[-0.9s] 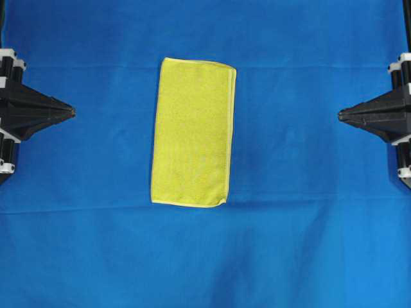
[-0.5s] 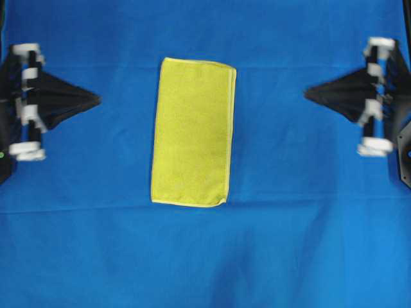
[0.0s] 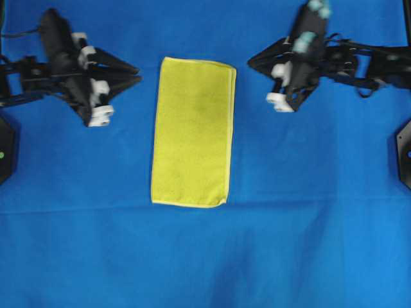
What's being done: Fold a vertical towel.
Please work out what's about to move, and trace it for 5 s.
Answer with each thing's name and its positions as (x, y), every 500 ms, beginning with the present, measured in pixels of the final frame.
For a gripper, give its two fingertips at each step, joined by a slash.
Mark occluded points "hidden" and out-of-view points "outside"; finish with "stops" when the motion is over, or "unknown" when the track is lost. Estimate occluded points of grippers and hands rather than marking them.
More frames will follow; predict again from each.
yellow towel: (193, 133) (193, 133) (193, 130) (195, 126) (199, 119) (201, 118) (204, 118) (204, 127) (204, 136) (204, 139) (204, 141)
robot's left gripper: (137, 69)/(141, 81) (151, 52)/(167, 80) (162, 49)/(175, 69) (169, 59)/(171, 63) (171, 42)/(174, 47) (174, 30)/(177, 35) (176, 52)/(178, 58) (172, 116)/(173, 122) (180, 146)/(180, 152) (178, 150)/(178, 158) (178, 163)/(174, 189)
robot's right gripper: (247, 71)/(253, 56) (228, 82)/(240, 53) (223, 78)/(234, 55) (227, 73)/(231, 62) (231, 53)/(236, 42) (232, 44)/(238, 33) (235, 67)/(239, 54) (241, 119)/(243, 105) (237, 143)/(239, 130) (237, 151)/(238, 138) (237, 192)/(236, 155)

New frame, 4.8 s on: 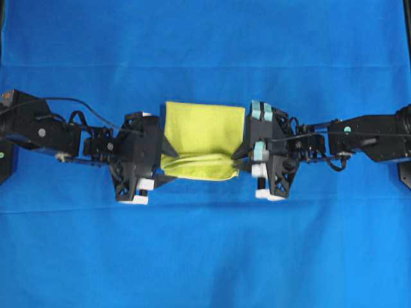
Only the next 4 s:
robot's left gripper: (179, 153)/(176, 179) (174, 164)/(169, 191) (156, 144)/(151, 176) (88, 108)/(84, 143) (54, 111)/(51, 143) stops
robot's right gripper: (232, 175)/(233, 151) (241, 189)/(240, 155) (257, 176)/(254, 135) (327, 152)/(322, 106) (354, 147)/(351, 106) stops

